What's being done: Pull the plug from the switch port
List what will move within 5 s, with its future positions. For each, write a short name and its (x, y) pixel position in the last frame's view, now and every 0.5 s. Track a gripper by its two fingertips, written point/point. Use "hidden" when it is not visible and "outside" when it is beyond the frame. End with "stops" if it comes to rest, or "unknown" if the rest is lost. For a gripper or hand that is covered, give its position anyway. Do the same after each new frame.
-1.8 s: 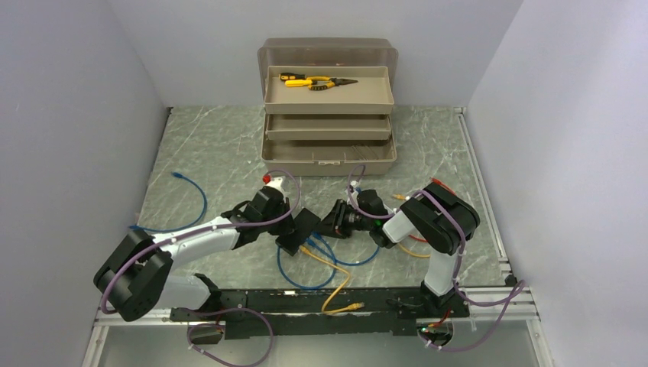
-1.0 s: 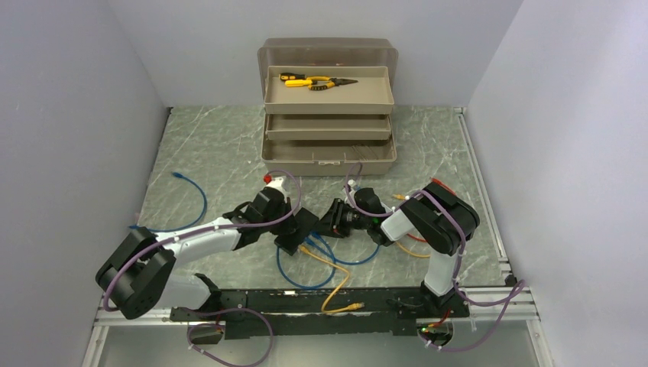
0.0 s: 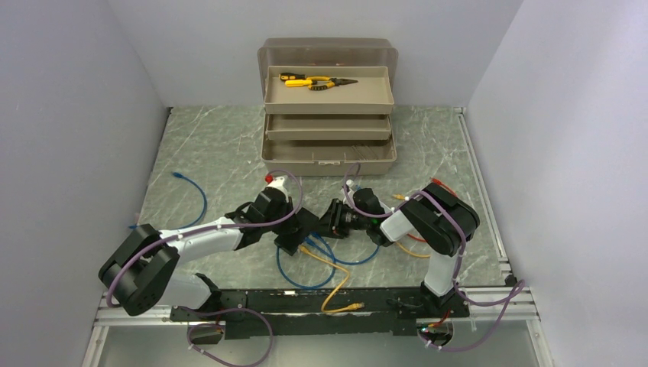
robot's left gripper: (300, 225)/(300, 225) (301, 224)/(301, 224) (304, 225)/(304, 225) (305, 225)/(305, 225) (288, 227)/(309, 228) (284, 224)/(308, 231) stops

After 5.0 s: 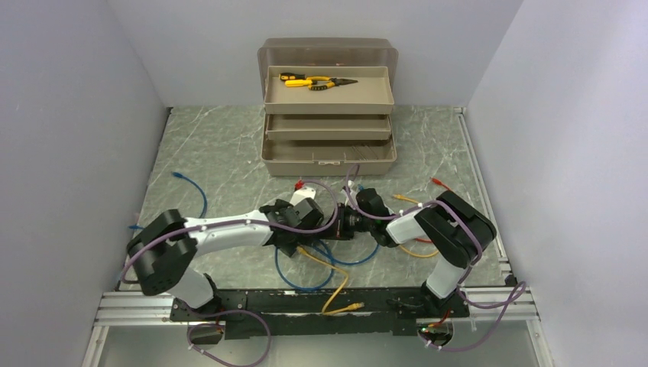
robot's left gripper: (282, 227)/(306, 234) (290, 211)/(304, 213) (292, 230)/(292, 230) (297, 227)/(297, 227) (298, 226)/(298, 226) (299, 226)/(299, 226) (296, 227)/(296, 227) (288, 224)/(288, 224) (277, 221)/(297, 222) (287, 219)/(308, 227) (284, 225)/(305, 235)

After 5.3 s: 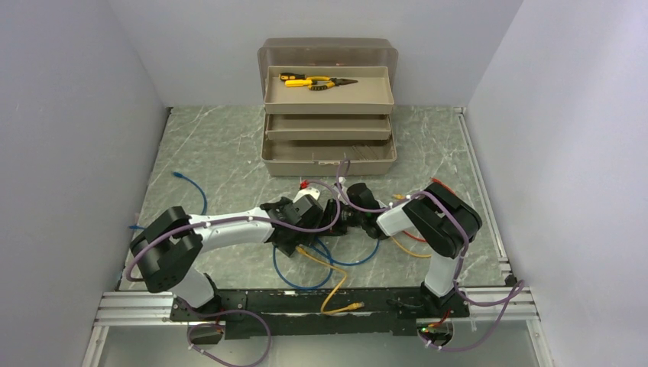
robot's left gripper: (283, 226)/(305, 235) (283, 226)/(305, 234) (282, 223)/(304, 229) (283, 221)/(296, 222) (291, 220)/(295, 220) (297, 216)/(299, 216) (298, 215)/(299, 215) (294, 216)/(300, 215) (287, 222)/(303, 224) (298, 220)/(314, 225) (290, 221)/(307, 227)

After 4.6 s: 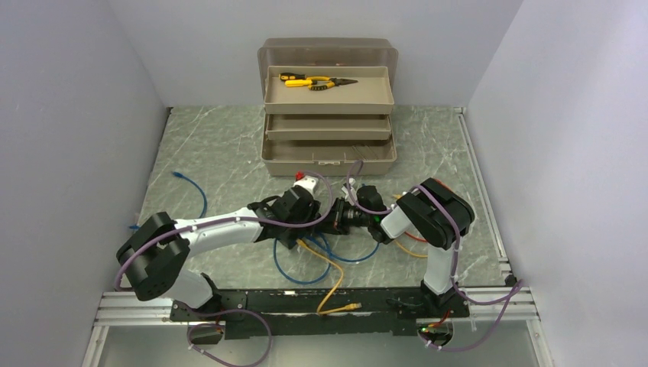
short blue ethernet cable: (302, 255) (303, 255) (304, 255) (305, 254) (305, 256) (307, 256) (314, 240) (319, 235) (317, 230) (317, 231) (314, 235)
yellow ethernet cable: (328, 279) (329, 278) (330, 278) (330, 278) (328, 276) (327, 276) (325, 275) (324, 270) (321, 265) (327, 263) (326, 264)
robot's left gripper: (297, 220)/(313, 225) (290, 221)/(307, 227) (292, 220)/(309, 225) (292, 219)/(309, 224) (293, 219)/(310, 224) (289, 216)/(306, 221) (285, 209)/(306, 213) (292, 204)/(311, 211) (317, 211)/(327, 227) (337, 220)/(345, 235) (351, 225)/(351, 225)
robot's right gripper: (313, 228)/(313, 228) (313, 228)/(313, 229) (314, 228)/(314, 228) (315, 227)/(315, 228) (316, 228)/(316, 228) (320, 238)/(320, 239) (326, 201)/(326, 201) (332, 202)/(333, 201) (327, 190)/(328, 190) (328, 191)/(328, 191) (329, 195)/(329, 195)

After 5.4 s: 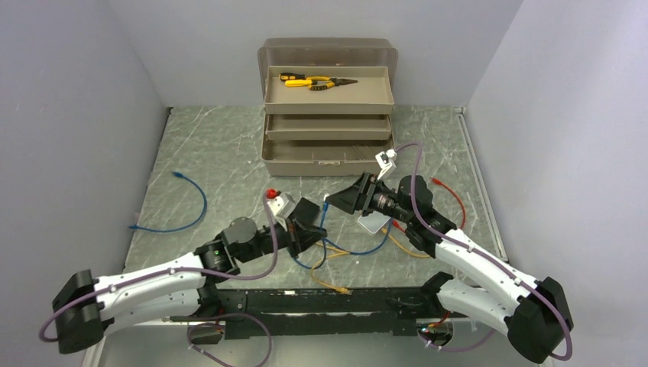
short blue ethernet cable: (310, 239) (275, 233) (270, 234) (269, 233) (267, 230) (265, 228) (263, 231) (260, 233) (208, 213) (180, 174) (173, 190)
yellow ethernet cable: (325, 264) (305, 266) (296, 267) (300, 261) (307, 253) (315, 245) (322, 239) (330, 234) (327, 246) (324, 254) (324, 256)
robot's left gripper: (326, 232)/(326, 232) (277, 226)/(277, 226) (273, 225)/(273, 225) (271, 224)/(271, 224) (270, 226)/(270, 226) (266, 226)/(266, 226) (272, 232)/(272, 232) (266, 234)/(266, 234) (216, 191)/(216, 191) (177, 135)/(177, 135) (170, 179)/(170, 179)
robot's right gripper: (327, 197)/(337, 198) (327, 202)/(340, 203) (301, 238)/(315, 234) (296, 269)/(302, 258) (304, 254)/(304, 253) (333, 245)/(333, 245) (344, 236)/(344, 236) (348, 231)/(350, 230) (338, 237)/(356, 231) (329, 242)/(351, 230) (328, 247)/(346, 229)

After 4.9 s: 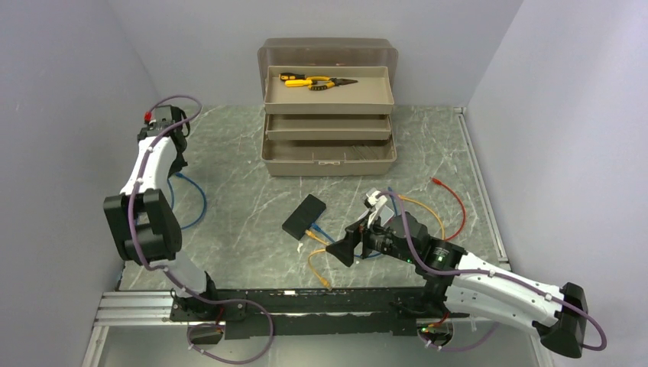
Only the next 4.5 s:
short blue ethernet cable: (173, 188) (171, 201) (172, 208) stops
robot's left gripper: (166, 176)/(166, 176) (177, 191)/(203, 179) (199, 148)/(229, 136) (272, 223)/(284, 221) (288, 206)/(295, 205) (291, 208)/(294, 208) (293, 207)/(295, 207) stops
robot's right gripper: (327, 246)/(345, 229) (330, 245)/(349, 228) (331, 240)/(353, 225) (336, 211)/(354, 209) (323, 225)/(333, 226) (313, 221)/(320, 223) stops

